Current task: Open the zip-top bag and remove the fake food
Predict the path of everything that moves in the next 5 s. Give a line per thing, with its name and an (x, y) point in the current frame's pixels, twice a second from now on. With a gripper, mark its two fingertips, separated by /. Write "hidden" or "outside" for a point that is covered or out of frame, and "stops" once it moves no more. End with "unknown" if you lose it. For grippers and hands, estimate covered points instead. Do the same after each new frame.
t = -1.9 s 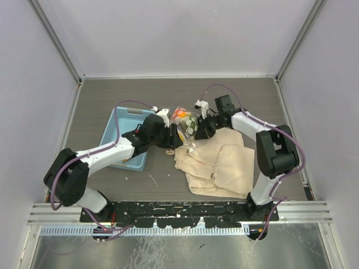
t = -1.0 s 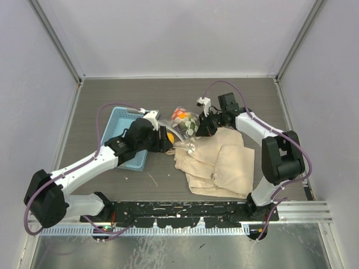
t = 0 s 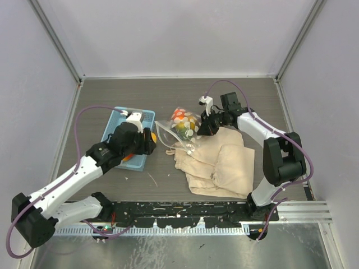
small yellow-orange fake citrus: (151, 138) (136, 136) hidden hidden hidden (126, 134) hidden hidden hidden (126, 134) (126, 134)
robot's left gripper: (143, 143)/(154, 144) (129, 142)/(140, 141) (114, 144)/(132, 137) (111, 141)/(130, 134) (119, 141)/(137, 135) (131, 145)/(148, 140) (142, 145)/(158, 142) (149, 146)/(165, 144) (153, 146)/(169, 145) (157, 143)/(174, 142) (161, 142)/(177, 142)

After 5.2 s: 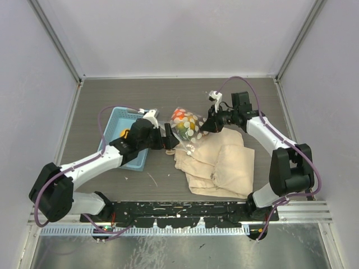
green and orange fake mango: (184, 128) (184, 128) (184, 128) (184, 128) (184, 128) (184, 127) (181, 126) (181, 126) (177, 126) (173, 128) (170, 135)
yellow fake fruit: (190, 124) (190, 124) (190, 124) (190, 124) (190, 123) (189, 121) (187, 118) (187, 118) (184, 121) (181, 125) (179, 126)
red-orange fake fruit: (179, 116) (179, 116) (179, 116) (179, 116) (179, 116) (179, 114) (180, 112) (180, 112) (175, 114) (171, 117) (170, 118)
dark purple fake fruit: (201, 127) (202, 127) (203, 127) (203, 127) (203, 128) (201, 130) (200, 130) (200, 130) (197, 130) (193, 129) (192, 127)
robot's left gripper: (162, 141)/(179, 141) (165, 139)/(181, 140) (167, 135)/(182, 137) (167, 136)/(181, 137) (166, 136)/(177, 137) (167, 132)/(182, 133) (170, 130)/(185, 130) (176, 132)/(185, 133) (172, 133)/(180, 134) (169, 137)/(177, 137) (166, 141)/(174, 140)
robot's right gripper: (201, 129)/(201, 128) (199, 123)/(200, 122) (201, 114)/(203, 113) (198, 110)/(200, 109) (198, 116)/(200, 115) (188, 125)/(189, 124) (186, 128)/(187, 128) (184, 130)/(185, 129) (189, 127)/(190, 126) (191, 127)/(191, 126) (190, 150)/(188, 133)

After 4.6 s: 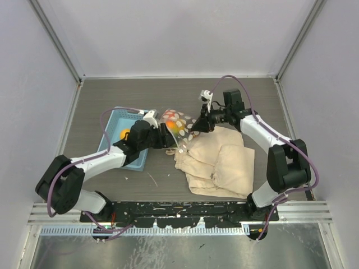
green and orange fake mango: (172, 129) (169, 137) (168, 140) (166, 141) (164, 142) (158, 146) (149, 148) (137, 145) (126, 141) (117, 145) (119, 146)
robot's left gripper: (168, 139)/(176, 139) (165, 142)/(173, 141) (165, 145)/(173, 144) (164, 146)/(171, 145) (162, 147)/(169, 146) (156, 152)/(164, 151) (146, 154)/(155, 153) (134, 151)/(143, 149) (122, 147)/(132, 143) (108, 154)/(120, 147) (100, 155)/(117, 143)
robot's right gripper: (191, 129)/(191, 128) (192, 160)/(188, 140) (186, 154)/(185, 139) (187, 152)/(186, 143) (188, 150)/(187, 148) (188, 150)/(188, 150) stops

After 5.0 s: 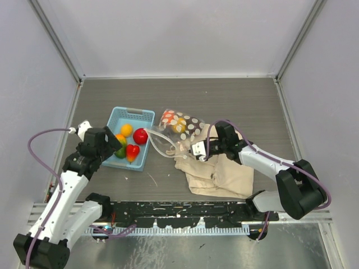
polka-dot zip-top bag: (176, 133) (176, 133) (176, 133) (176, 133) (176, 134) (177, 137) (176, 140) (173, 147) (170, 151) (174, 146) (176, 146)
yellow fake fruit: (179, 126) (179, 126) (179, 126) (179, 127) (178, 128) (178, 132) (177, 134) (176, 142) (176, 149) stops
red-orange fake fruit: (169, 118) (169, 118) (169, 118) (169, 120) (169, 121) (169, 124) (167, 128) (168, 135) stops
dark purple fake fruit: (192, 126) (192, 126) (193, 127) (193, 127) (193, 128) (193, 130) (192, 134) (190, 141) (189, 148) (190, 142) (191, 142)
robot's left gripper: (101, 155)/(118, 142) (128, 150)/(142, 143) (147, 150)/(156, 145) (157, 153)/(165, 149) (159, 149)/(166, 146) (161, 148)/(167, 146) (163, 149)/(171, 147) (161, 148)/(169, 145) (160, 149)/(169, 146) (159, 151)/(168, 149) (159, 152)/(170, 150)
robot's right gripper: (189, 151)/(189, 151) (189, 150)/(189, 150) (190, 151)/(190, 150) (190, 149)/(190, 149) (189, 150)/(189, 149) (188, 152)/(188, 152) (184, 157)/(184, 157) (179, 163)/(179, 163) (176, 168)/(175, 168) (187, 158)/(183, 148) (191, 150)/(189, 135)

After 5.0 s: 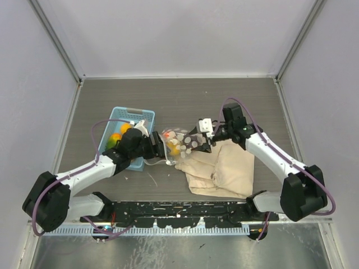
yellow fake fruit: (174, 148) (174, 148) (176, 148) (176, 147) (175, 146) (172, 145) (167, 143) (161, 143) (152, 144) (142, 144) (131, 143)
robot's left gripper: (160, 152)/(170, 149) (161, 151)/(173, 149) (163, 149)/(176, 147) (165, 147)/(179, 145) (166, 149)/(182, 149) (165, 155)/(179, 156) (161, 150)/(174, 152) (153, 148)/(166, 149) (145, 149)/(159, 149) (135, 149)/(150, 149) (126, 148)/(141, 147)
robot's right gripper: (191, 149)/(189, 135) (184, 137)/(184, 134) (179, 137)/(179, 136) (178, 139)/(179, 139) (179, 141)/(179, 141) (179, 141)/(179, 141) (181, 140)/(181, 140) (182, 139)/(182, 139) (183, 139)/(183, 138) (185, 136)/(185, 136) (186, 134)/(186, 134)

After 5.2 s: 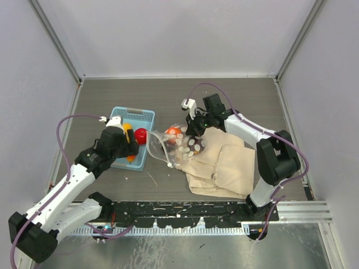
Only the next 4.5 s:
yellow fake fruit: (127, 142) hidden (122, 157) stops
robot's left gripper: (122, 148)/(137, 146) (116, 152)/(130, 147) (105, 158)/(123, 148) (105, 154)/(124, 144) (121, 149)/(138, 143) (136, 147)/(150, 142) (143, 146)/(154, 142) (150, 146)/(157, 144) (160, 147)/(170, 146) (161, 145)/(172, 145)
robot's right gripper: (187, 134)/(187, 133) (187, 133)/(187, 133) (187, 133)/(187, 133) (187, 133)/(187, 133) (188, 132)/(188, 132) (188, 132)/(188, 131) (187, 132)/(187, 132) (186, 133)/(186, 133) (182, 137)/(182, 137) (179, 139)/(179, 139)

